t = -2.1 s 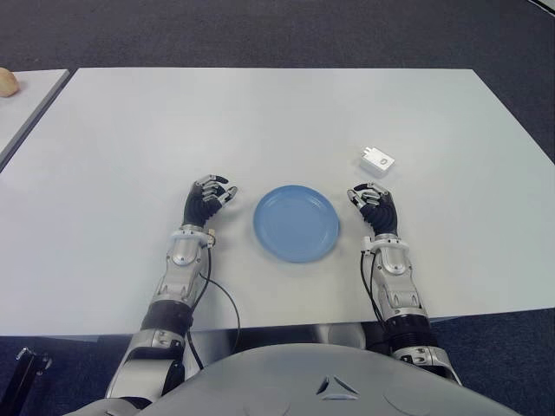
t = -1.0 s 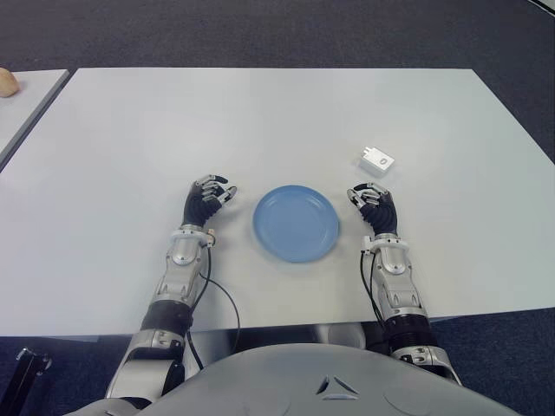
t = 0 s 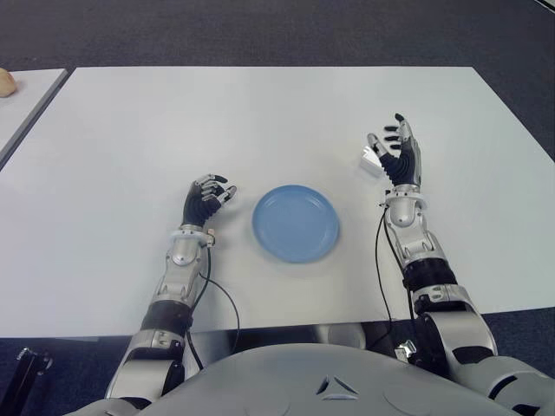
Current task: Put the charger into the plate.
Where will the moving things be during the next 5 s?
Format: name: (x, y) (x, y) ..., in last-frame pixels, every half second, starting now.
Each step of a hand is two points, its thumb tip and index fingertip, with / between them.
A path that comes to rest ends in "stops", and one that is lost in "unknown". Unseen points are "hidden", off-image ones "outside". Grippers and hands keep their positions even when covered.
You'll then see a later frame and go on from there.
right robot hand: (370, 135)/(397, 114) (373, 116)/(400, 103) (368, 135)/(393, 124) (364, 153)/(385, 144) (357, 165)/(382, 155) (354, 174)/(382, 159) (354, 175)/(383, 160) (355, 175)/(385, 161) (358, 176)/(390, 162) (366, 176)/(398, 161) (367, 174)/(399, 160)

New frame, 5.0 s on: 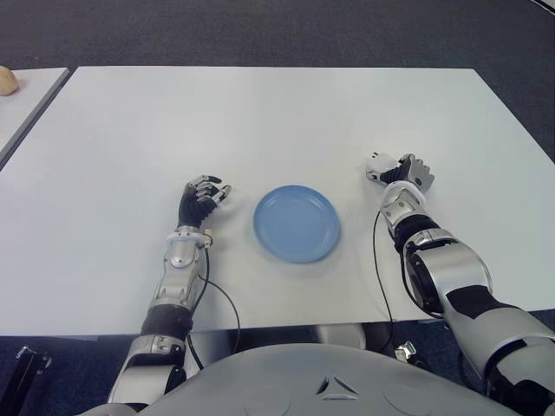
white charger: (382, 166) (378, 159) (364, 131) (336, 142) (301, 171) (292, 208) (289, 209) stops
right robot hand: (367, 174)/(399, 160) (362, 169)/(394, 156) (345, 143)/(380, 124) (320, 157)/(349, 131) (291, 189)/(310, 156) (290, 226)/(295, 189) (289, 228)/(291, 189) (286, 229)/(286, 189) (281, 229)/(281, 189) (273, 220)/(277, 181) (273, 215)/(279, 178)

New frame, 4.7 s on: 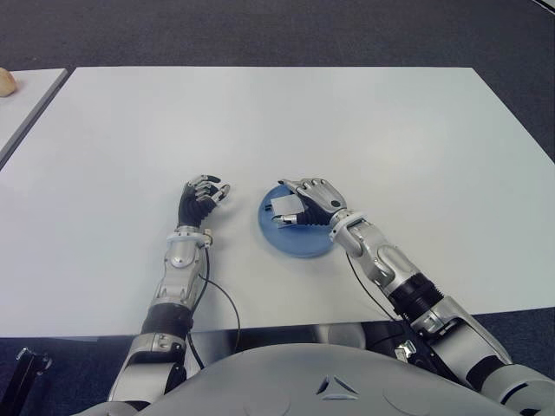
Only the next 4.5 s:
right robot hand: (273, 218)/(278, 182) (273, 213)/(280, 175) (289, 197)/(303, 150) (325, 185)/(358, 146) (355, 177)/(397, 146) (357, 186)/(371, 168) (355, 187)/(361, 183) (354, 188)/(360, 184) stops

